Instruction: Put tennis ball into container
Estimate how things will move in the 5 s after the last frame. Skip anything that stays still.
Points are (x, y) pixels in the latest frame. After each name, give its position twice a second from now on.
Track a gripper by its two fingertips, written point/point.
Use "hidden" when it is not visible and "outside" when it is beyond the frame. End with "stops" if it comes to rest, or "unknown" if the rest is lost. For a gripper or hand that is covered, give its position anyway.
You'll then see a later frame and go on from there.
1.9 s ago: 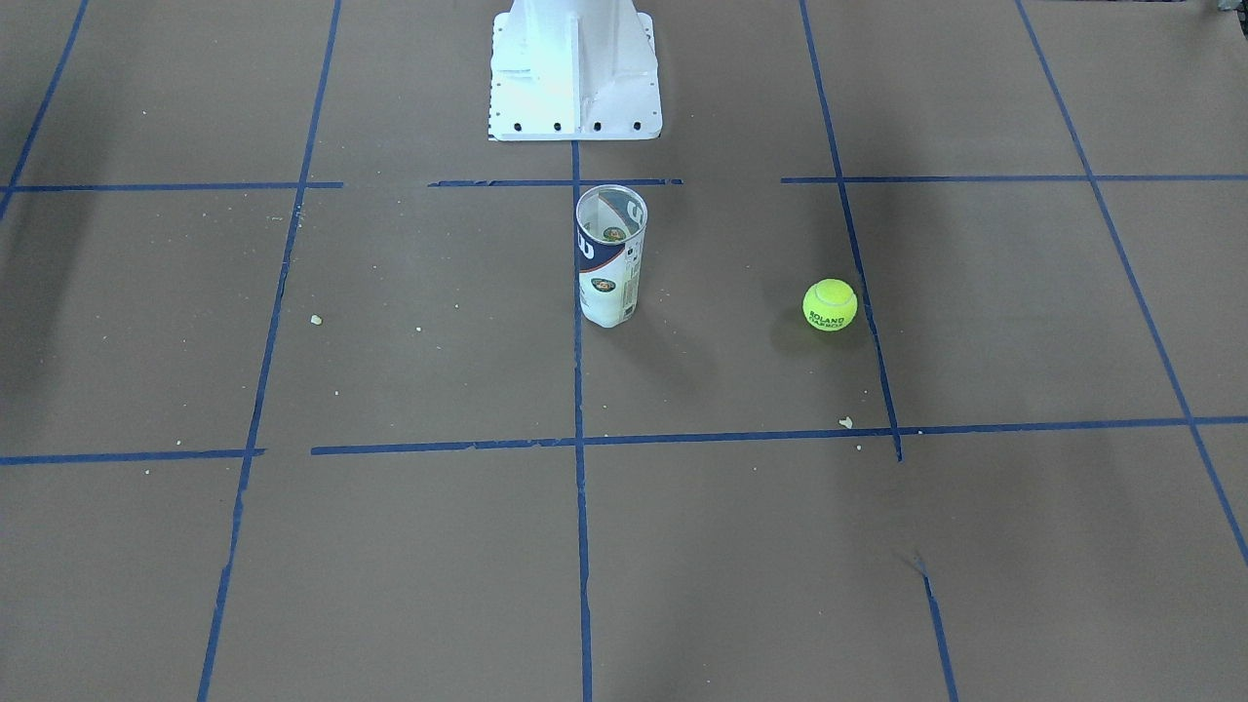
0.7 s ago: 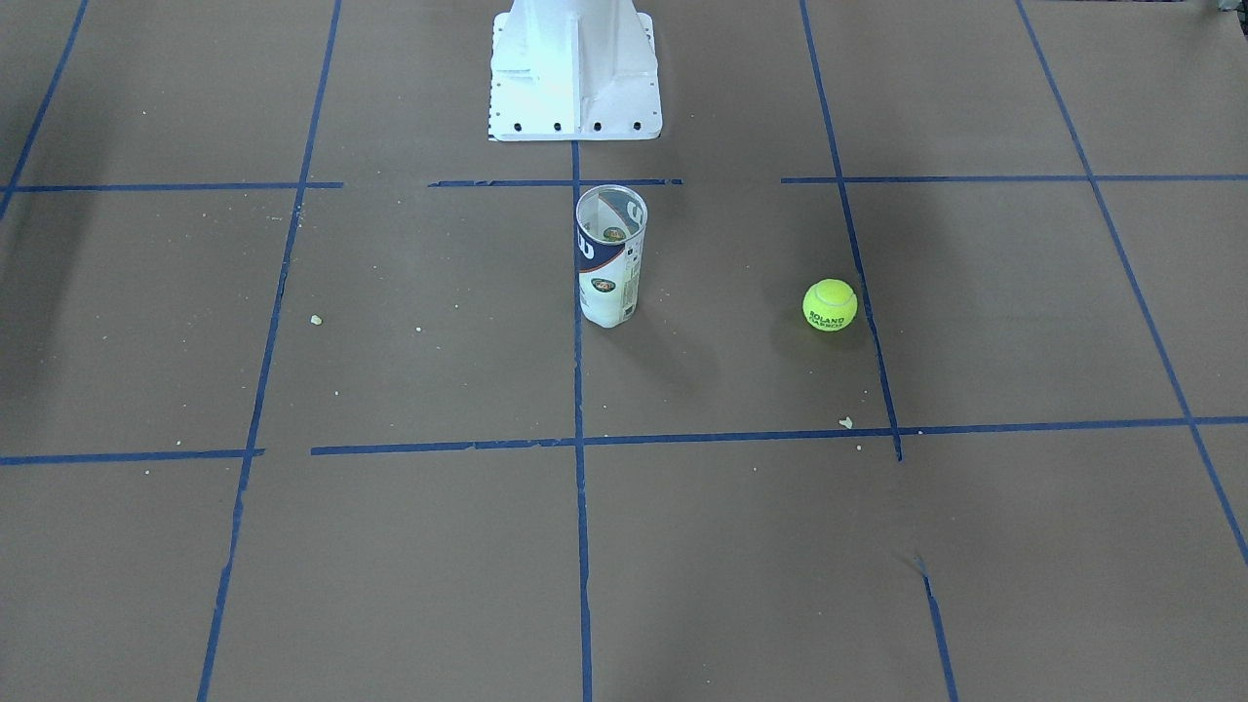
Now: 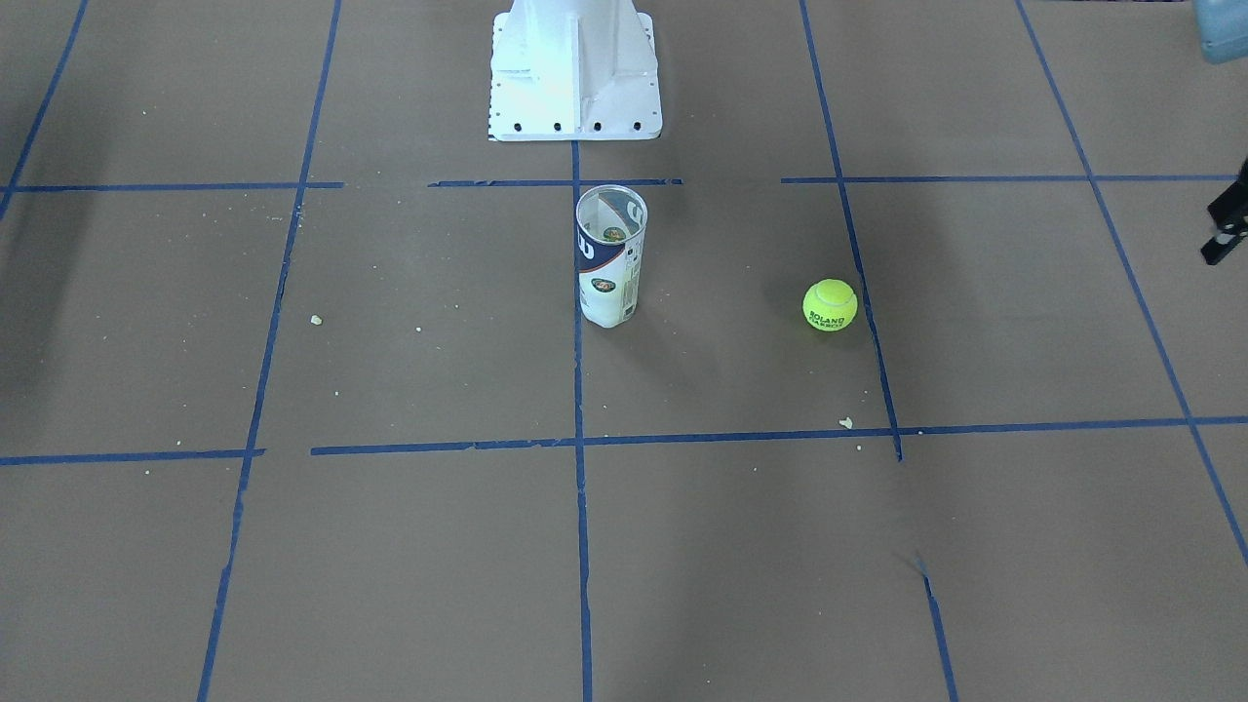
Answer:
yellow-green tennis ball: (829, 304) (829, 304) (829, 304) (829, 304) (829, 304) (829, 296) (829, 283) (811, 247) (765, 180) (709, 183) (653, 187)
robot's left gripper: outside/(1204, 265) (1079, 281)/(1009, 283) (939, 286)/(878, 294) (877, 296)/(818, 305) (856, 303)/(797, 314) (849, 306)/(796, 317) (841, 303)/(800, 310) (842, 254)/(797, 263) (781, 190)/(730, 199) (685, 189)/(632, 201) (638, 195)/(586, 209)

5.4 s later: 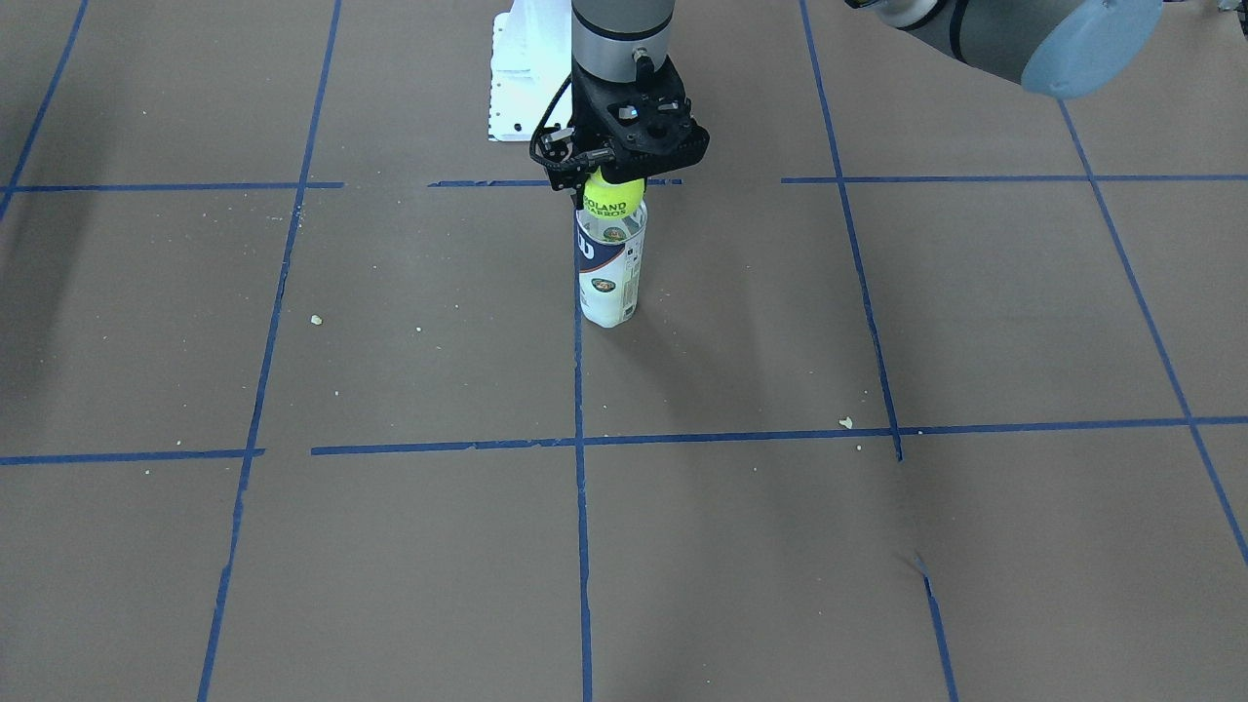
yellow-green tennis ball: (612, 189) (611, 219) stops
robot's left gripper: (634, 192)/(582, 206) (648, 182)/(570, 202) (690, 180)/(611, 192) (879, 266)/(792, 261) (1224, 340)/(1131, 321) outside outside outside stops

